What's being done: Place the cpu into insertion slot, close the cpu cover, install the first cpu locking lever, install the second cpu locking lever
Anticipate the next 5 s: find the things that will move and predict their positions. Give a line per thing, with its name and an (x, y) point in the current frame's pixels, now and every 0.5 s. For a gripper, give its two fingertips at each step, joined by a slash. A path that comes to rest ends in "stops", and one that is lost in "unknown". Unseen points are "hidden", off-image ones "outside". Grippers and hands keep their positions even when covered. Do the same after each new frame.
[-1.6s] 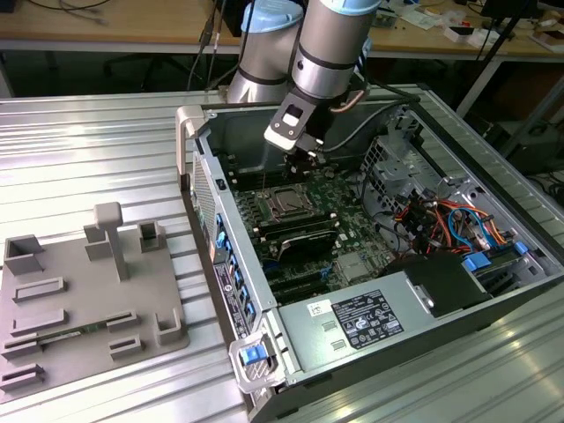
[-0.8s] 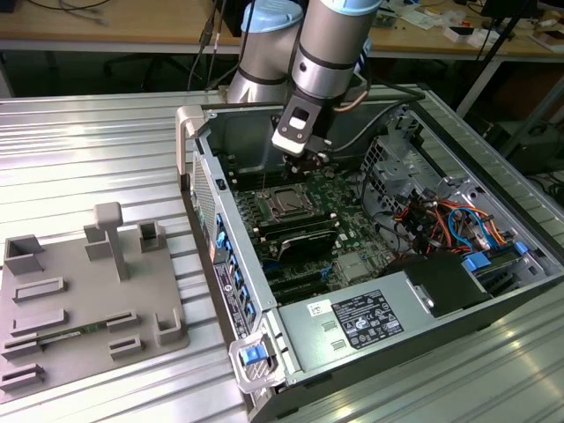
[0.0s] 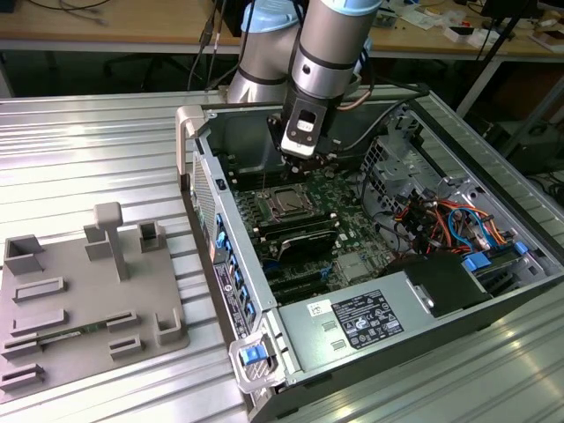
gripper: (291, 173)/(291, 173) (288, 174)/(288, 173) (287, 174)/(287, 174) (286, 175)/(286, 175) (285, 176)/(284, 175) (280, 177)/(280, 177) (276, 178)/(275, 177) (272, 178)/(272, 178) (271, 179)/(271, 179) stops

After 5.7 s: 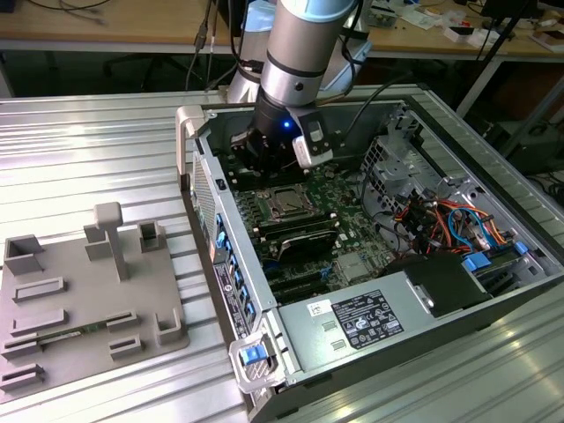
metal cpu locking lever: (265, 167) (265, 167) (265, 167) (265, 167) (265, 167) (265, 167) (266, 167) (267, 167) (271, 171) (275, 174) (279, 177)
gripper: (264, 182)/(264, 182) (264, 182)/(264, 182) (266, 182)/(265, 182) (266, 182)/(265, 182) (265, 181)/(265, 182) (264, 180)/(264, 180) (263, 175)/(263, 175) (263, 172)/(263, 172) (264, 172)/(263, 172) (266, 171)/(266, 171) (272, 170)/(272, 170)

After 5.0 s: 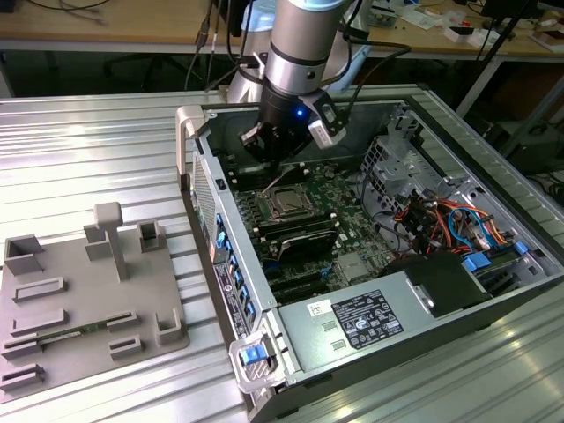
gripper: (272, 170)/(272, 170) (275, 170)/(275, 170) (275, 170)/(275, 170) (275, 170)/(275, 170) (275, 170)/(275, 170) (276, 170)/(276, 170) (278, 171)/(278, 171) (281, 170)/(280, 170) stops

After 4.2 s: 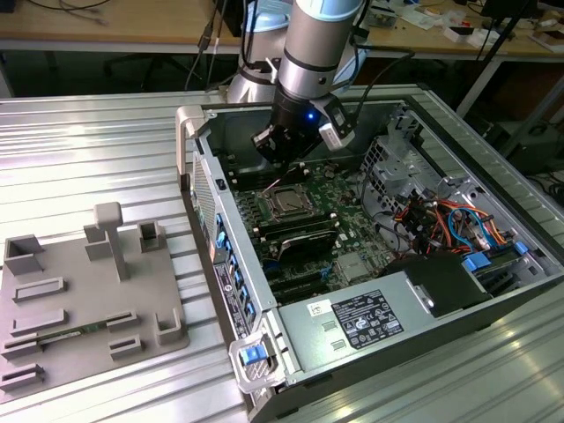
gripper: (282, 170)/(282, 170) (284, 170)/(283, 170) (284, 171)/(284, 171) (284, 170)/(284, 171) (284, 171)/(284, 171) (284, 174)/(284, 174) (287, 175)/(286, 175) (289, 176)/(289, 176) stops

